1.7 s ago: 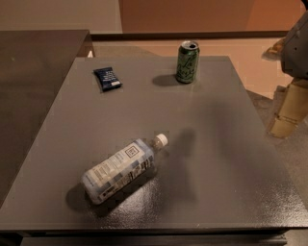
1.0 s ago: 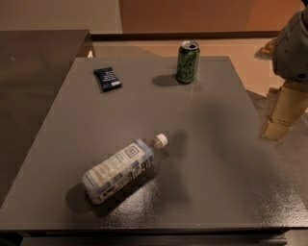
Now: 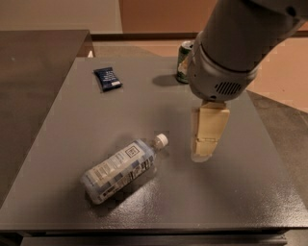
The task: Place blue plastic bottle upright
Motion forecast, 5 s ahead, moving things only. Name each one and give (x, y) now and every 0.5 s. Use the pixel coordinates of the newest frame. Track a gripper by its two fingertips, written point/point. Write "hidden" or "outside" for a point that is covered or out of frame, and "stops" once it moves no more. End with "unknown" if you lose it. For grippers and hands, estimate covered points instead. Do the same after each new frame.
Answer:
clear plastic bottle with blue label: (123, 170) (123, 170) (123, 170) (123, 170) (123, 170) (121, 168) (119, 160) (117, 144) (115, 119) (112, 101) (110, 88)
robot gripper: (199, 160)/(180, 69) (174, 171)/(153, 87) (161, 181)/(135, 106) (155, 188)/(125, 122) (152, 190)/(125, 136) (149, 177)/(129, 144) (146, 164)/(127, 139) (143, 147)/(122, 124) (140, 120)/(115, 98) (137, 102)/(109, 79) (135, 88)/(103, 65)

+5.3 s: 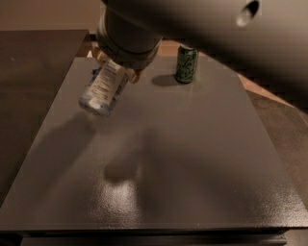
clear plastic bottle with blue label: (110, 76) (110, 72) (111, 68) (109, 63) (103, 57) (102, 56) (101, 55) (103, 54) (111, 58) (119, 65) (125, 73)
robot gripper: (134, 76)/(98, 54) (132, 67)/(97, 52) (129, 57)/(96, 50) (124, 49)/(92, 48) (115, 42)/(84, 47) (111, 40)/(82, 47) (109, 38)/(81, 47) (110, 37)/(83, 47) (117, 43)/(92, 56) (125, 52)/(102, 68) (131, 61)/(108, 78)

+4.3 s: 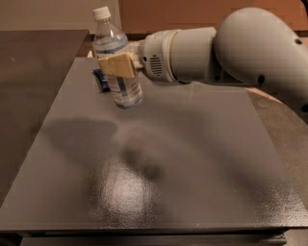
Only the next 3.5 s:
clear plastic bottle with blue label: (117, 62) (123, 70) (129, 78) (134, 86) (136, 91) (138, 96) (137, 98) (135, 98)
robot gripper: (123, 49)/(100, 65) (129, 58)/(106, 75) (134, 66)/(113, 85) (139, 73)/(118, 93) (143, 78)/(121, 97) (146, 83)/(124, 102) (145, 85)/(122, 104) (143, 86)/(120, 105)

